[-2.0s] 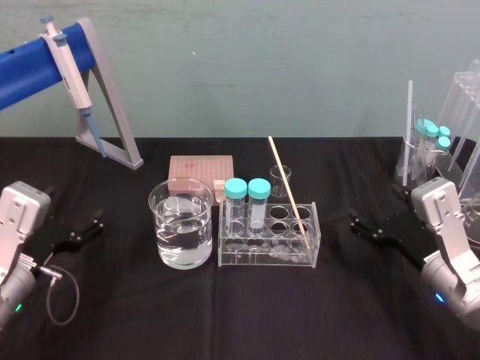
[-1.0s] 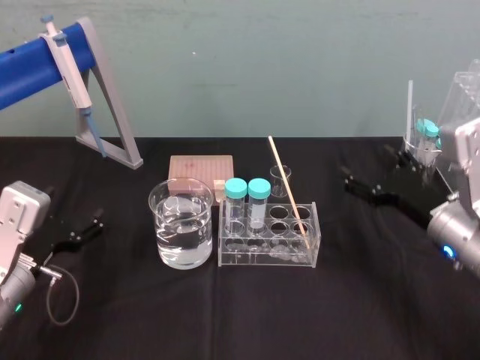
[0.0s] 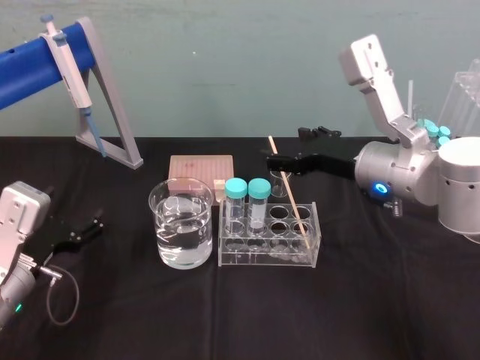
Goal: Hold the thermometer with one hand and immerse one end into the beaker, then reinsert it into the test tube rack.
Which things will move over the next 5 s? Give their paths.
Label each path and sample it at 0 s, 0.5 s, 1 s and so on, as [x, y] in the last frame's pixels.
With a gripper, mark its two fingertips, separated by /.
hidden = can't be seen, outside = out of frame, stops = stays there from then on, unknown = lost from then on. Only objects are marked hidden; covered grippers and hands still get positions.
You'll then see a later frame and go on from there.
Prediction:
thin wooden stick (mock thermometer): [289, 193] [289, 193] [289, 193] [289, 193] [289, 193] [291, 192] [293, 191] [295, 181] [299, 152] [308, 106] [269, 70]
robot's right gripper: [260, 152]/[296, 133] [258, 159]/[294, 143] [259, 164]/[295, 148] [260, 165]/[295, 150] [263, 163]/[291, 151] [273, 159]/[283, 154] [278, 157]/[280, 156] [282, 148]/[284, 147] [293, 115]/[295, 115] [306, 68]/[309, 67] [266, 32]/[269, 31]

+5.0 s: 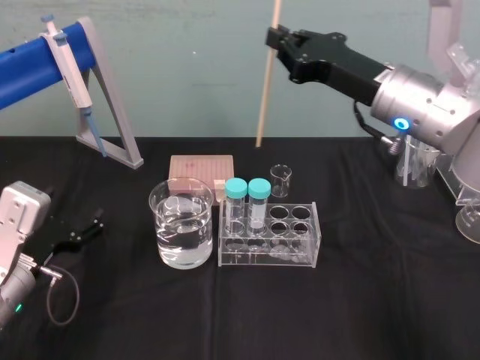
thin wooden stick (mock thermometer): [269, 70] [212, 88] [199, 115] [186, 141] [180, 149] [176, 152] [175, 157] [176, 162] [177, 167] stops
robot's right gripper: [266, 32]/[269, 31] [205, 47]/[207, 46] [180, 77]/[183, 75] [176, 109]/[178, 107] [171, 118]/[173, 116] [165, 119]/[167, 118] [162, 124]/[164, 122] [164, 132]/[166, 130] [166, 138]/[168, 136] stops

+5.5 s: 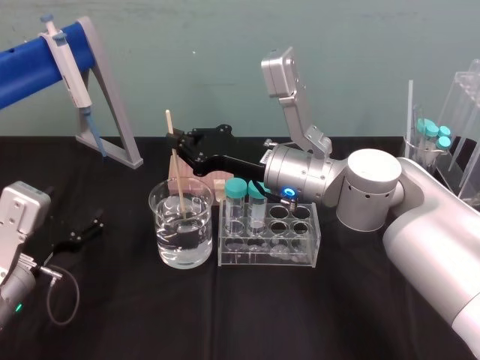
thin wooden stick (mock thermometer): [177, 166] [177, 166] [177, 166] [177, 166] [177, 166] [177, 166] [177, 166] [177, 166] [176, 165] [173, 158] [183, 134]
robot's right gripper: [166, 137]/[168, 135] [166, 137]/[168, 135] [166, 137]/[168, 135] [166, 137]/[168, 135] [166, 137]/[168, 135] [166, 137]/[168, 135] [166, 137]/[168, 135] [166, 137]/[168, 135] [166, 137]/[168, 135] [160, 130]/[162, 128] [171, 105]/[173, 103]

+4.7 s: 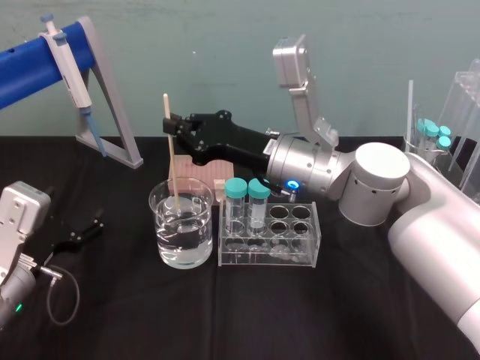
thin wooden stick (mock thermometer): [172, 155] [191, 121] [253, 123] [304, 131] [313, 160] [310, 168] [311, 155] [307, 157] [301, 164] [301, 170] [300, 175]
robot's right gripper: [162, 122]/[164, 120] [185, 82]/[187, 80] [254, 50]/[257, 49] [309, 96]/[311, 95] [312, 125]/[314, 124] [306, 138]/[309, 136] [310, 123]/[312, 122] [302, 120]/[304, 118] [297, 133]/[299, 131] [297, 146]/[299, 144] [296, 151]/[298, 150]

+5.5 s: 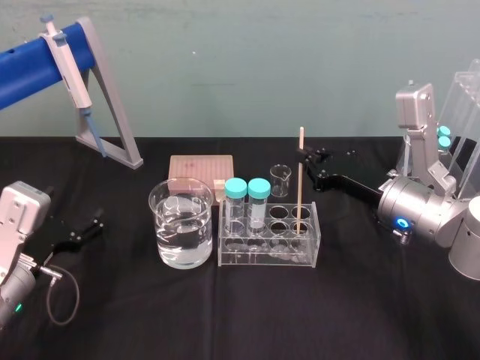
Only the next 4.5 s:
thin wooden stick (mock thermometer): [300, 181] [302, 177] [302, 180] [302, 185] [301, 189] stops
robot's right gripper: [296, 151]/[298, 150] [288, 153]/[301, 145] [280, 157]/[307, 141] [279, 158]/[310, 140] [279, 158]/[310, 140] [282, 153]/[314, 136] [328, 136]/[369, 126] [337, 150]/[379, 142] [329, 157]/[369, 148] unknown

